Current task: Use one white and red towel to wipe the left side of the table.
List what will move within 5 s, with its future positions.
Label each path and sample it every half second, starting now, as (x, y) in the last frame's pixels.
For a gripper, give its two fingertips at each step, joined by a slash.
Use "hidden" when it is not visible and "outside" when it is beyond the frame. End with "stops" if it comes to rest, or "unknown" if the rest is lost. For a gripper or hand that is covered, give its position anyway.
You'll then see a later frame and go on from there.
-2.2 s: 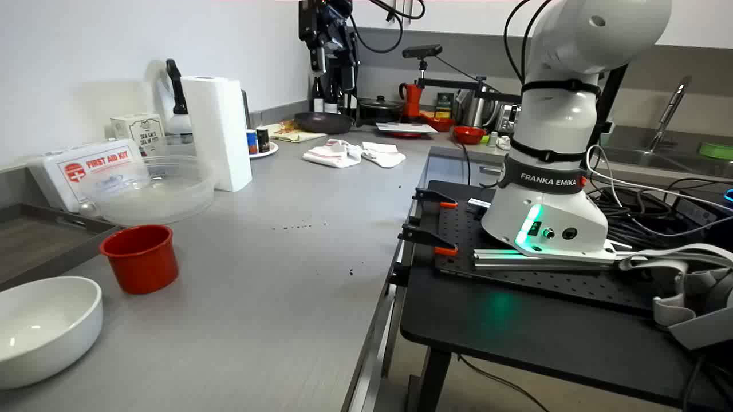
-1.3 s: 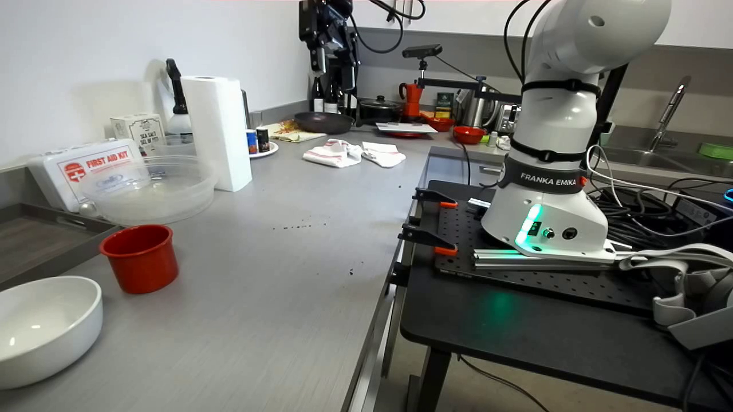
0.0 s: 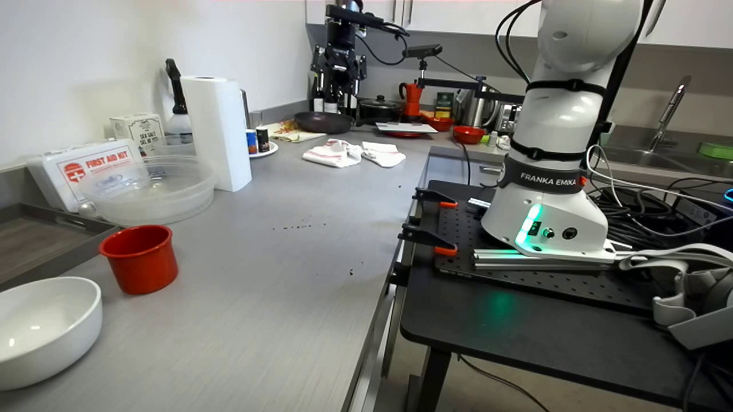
white towel with red stripes: (332, 153) (332, 153) (332, 153) (332, 153) (332, 153) (332, 153) (332, 153) (332, 153) (332, 154) (333, 152) (337, 139)
gripper: (354, 96)/(323, 91) (360, 105)/(332, 103) (357, 113)/(331, 114) (362, 117)/(339, 120) (359, 119)/(338, 122) (348, 126)/(328, 128) (348, 137)/(329, 140) (349, 143)/(330, 147) (350, 146)/(333, 150) (347, 150)/(338, 151) (343, 144)/(341, 145)

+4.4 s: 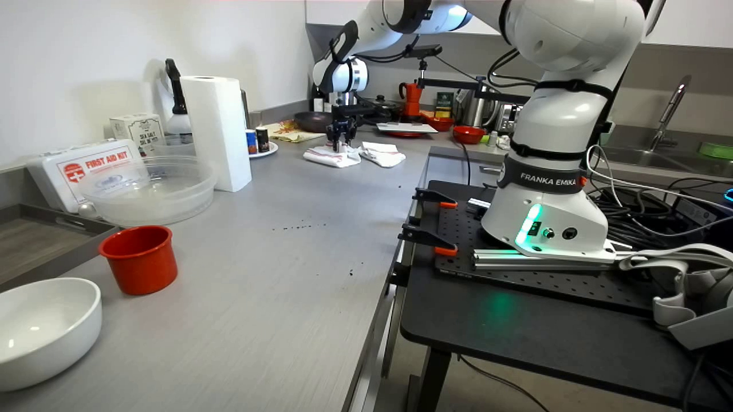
white towel with red stripes: (332, 154) (336, 141) (340, 128) (343, 115) (337, 109) (331, 119) (325, 129) (336, 159) (330, 190) (316, 221) (304, 246)
gripper: (348, 149)/(337, 151) (343, 148)/(341, 148) (347, 120)/(344, 121) (350, 97)/(347, 96) (344, 89)/(341, 89) (336, 94)/(332, 94) (331, 102)/(326, 101) (336, 126)/(331, 126) (329, 153)/(324, 154) (314, 185)/(309, 187) (299, 213)/(294, 216)

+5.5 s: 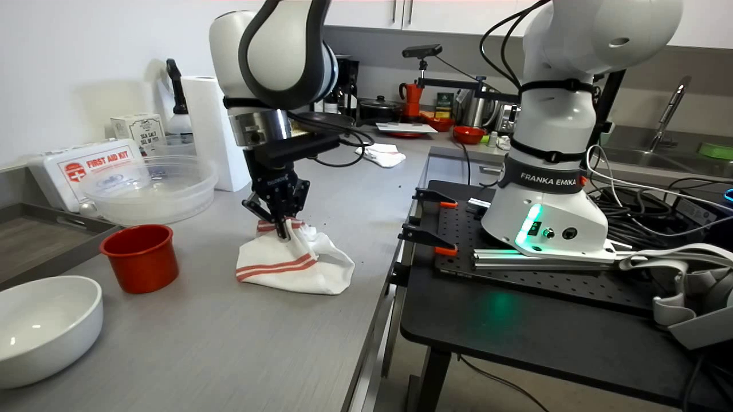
white towel with red stripes: (294, 261) (283, 259) (276, 253) (286, 235) (310, 215) (341, 198) (359, 189) (365, 187) (374, 185) (386, 181) (382, 174)
gripper: (292, 236)/(287, 239) (284, 245)/(279, 248) (281, 239)/(276, 241) (293, 224)/(288, 226) (318, 207)/(313, 208) (349, 192)/(345, 192) (366, 184)/(362, 184) (370, 184)/(366, 184) (379, 185)/(376, 184) (397, 179)/(394, 178) (391, 161)/(387, 159)

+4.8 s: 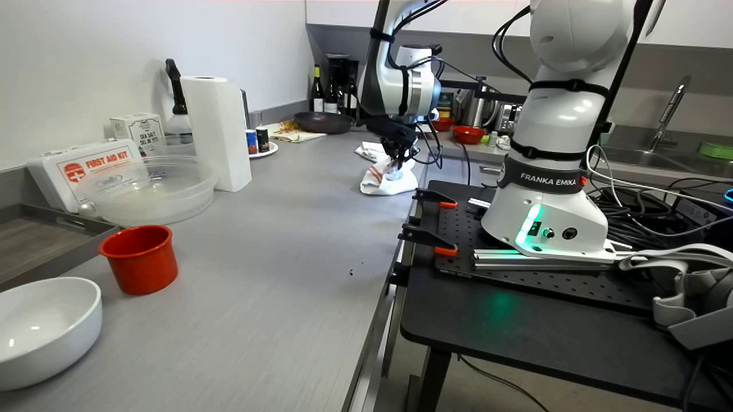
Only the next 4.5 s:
white towel with red stripes: (388, 177) (372, 168) (356, 144) (357, 116) (346, 97) (323, 89) (321, 110) (320, 134) (320, 140) (321, 144)
gripper: (396, 169)/(392, 168) (375, 150)/(372, 148) (364, 122)/(361, 119) (367, 96)/(364, 94) (352, 78)/(349, 76) (329, 66)/(326, 65) (323, 92)/(320, 91) (326, 115)/(322, 114) (328, 123)/(325, 123) (329, 120)/(317, 119)

